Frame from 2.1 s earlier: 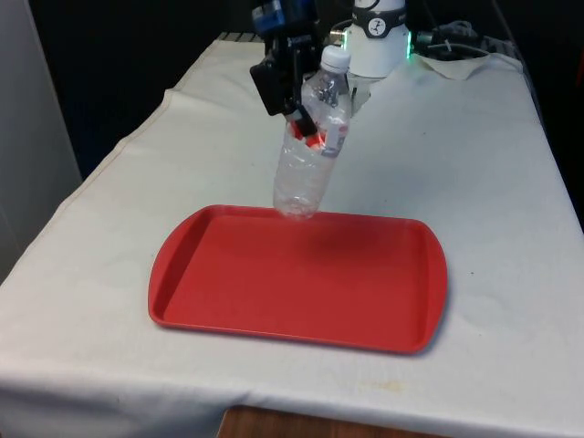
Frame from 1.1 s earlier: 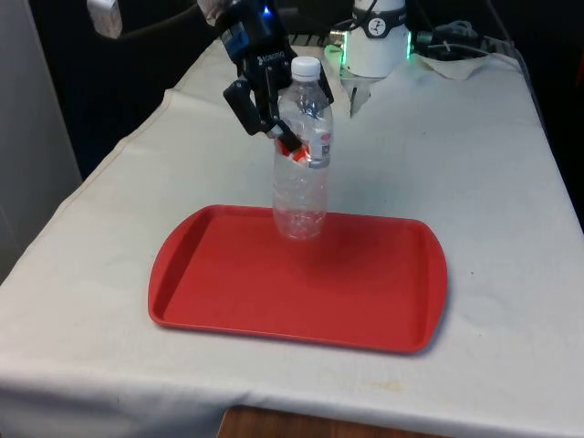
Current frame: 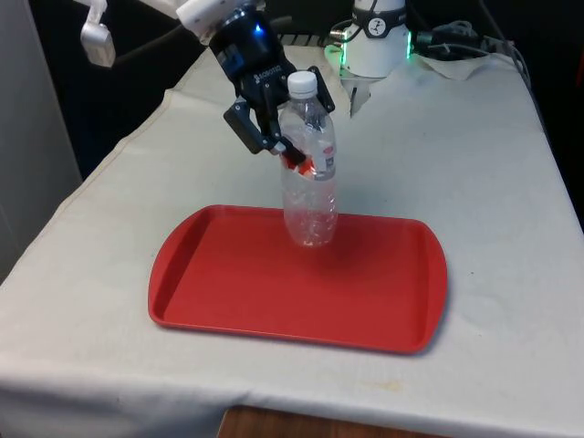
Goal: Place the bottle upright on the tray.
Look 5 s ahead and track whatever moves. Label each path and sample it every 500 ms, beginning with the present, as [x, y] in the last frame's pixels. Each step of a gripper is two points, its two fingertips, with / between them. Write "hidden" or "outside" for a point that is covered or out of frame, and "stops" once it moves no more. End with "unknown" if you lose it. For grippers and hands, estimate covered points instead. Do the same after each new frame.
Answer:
clear plastic water bottle: [308, 162] [305, 175] [304, 186] [303, 186] [299, 191] [295, 197] [292, 201] [291, 203] [290, 206] stops
black two-finger gripper: [299, 162]/[320, 146] [296, 173]/[318, 157] [295, 184]/[317, 168] [294, 184]/[316, 168] [290, 190]/[312, 174] [286, 195]/[309, 179] [283, 199]/[306, 184] [281, 202]/[304, 186] [281, 204]/[304, 189] stops

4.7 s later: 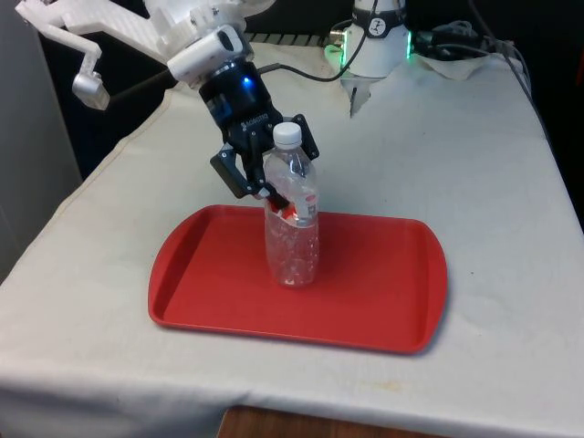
clear plastic water bottle: [291, 207] [292, 209] [311, 213] [323, 208] stops
black two-finger gripper: [282, 206]/[305, 190] [284, 208]/[307, 192] [263, 214]/[317, 177] [261, 214]/[316, 177] [259, 206]/[314, 169] [258, 197]/[312, 162] [254, 181]/[308, 149] [250, 166]/[304, 137] [247, 157]/[299, 129] [244, 151]/[294, 124] [239, 151]/[285, 126]

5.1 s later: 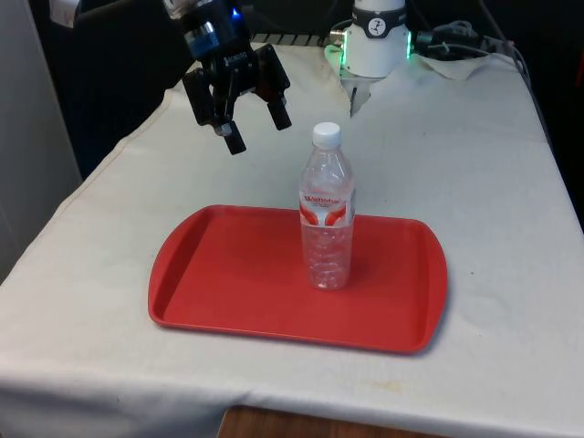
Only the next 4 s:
black two-finger gripper: [238, 151]/[284, 127] [232, 149]/[275, 126] [232, 130]/[271, 109] [233, 113]/[267, 93] [237, 97]/[267, 78] [244, 81]/[268, 65] [250, 66]/[270, 51] [267, 56]/[282, 43] [278, 51]/[290, 38]

